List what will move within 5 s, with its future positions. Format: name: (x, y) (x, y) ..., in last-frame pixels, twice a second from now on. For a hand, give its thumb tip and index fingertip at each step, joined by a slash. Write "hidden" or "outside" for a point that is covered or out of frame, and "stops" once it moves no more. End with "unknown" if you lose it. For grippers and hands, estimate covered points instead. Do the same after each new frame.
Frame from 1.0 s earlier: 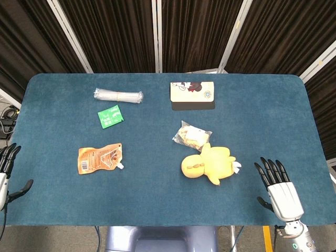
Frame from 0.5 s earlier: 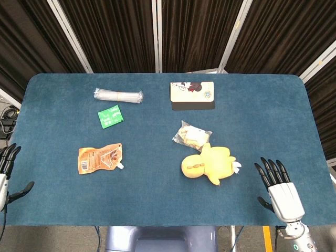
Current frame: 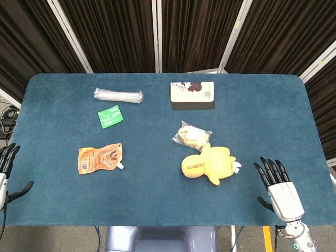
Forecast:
left robot hand: (33, 182)/(20, 146) (33, 181)/(21, 146) (34, 180)/(21, 145) (35, 180)/(23, 145) (36, 181)/(24, 146) (36, 182)/(26, 146) (37, 181)/(27, 147) stops
right robot hand: (258, 197)/(255, 163) (249, 192)/(239, 161) (231, 185)/(220, 158) (219, 176)/(210, 151) (212, 177)/(203, 152) (214, 177)/(206, 151) (218, 175)/(210, 149) (213, 179)/(205, 154) (205, 184)/(194, 160) (211, 179)/(202, 153) (220, 173)/(213, 147)

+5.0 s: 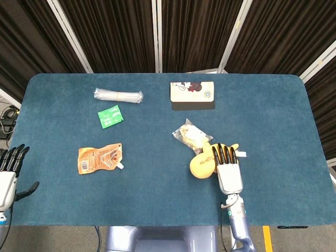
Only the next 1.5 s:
left robot hand: (38, 182)/(29, 147) (38, 182)/(28, 147) (36, 181)/(25, 146) (35, 180)/(22, 144)
right robot hand: (220, 173)/(213, 147) (211, 181)/(202, 154) (217, 187)/(210, 157) (233, 187)/(228, 157)

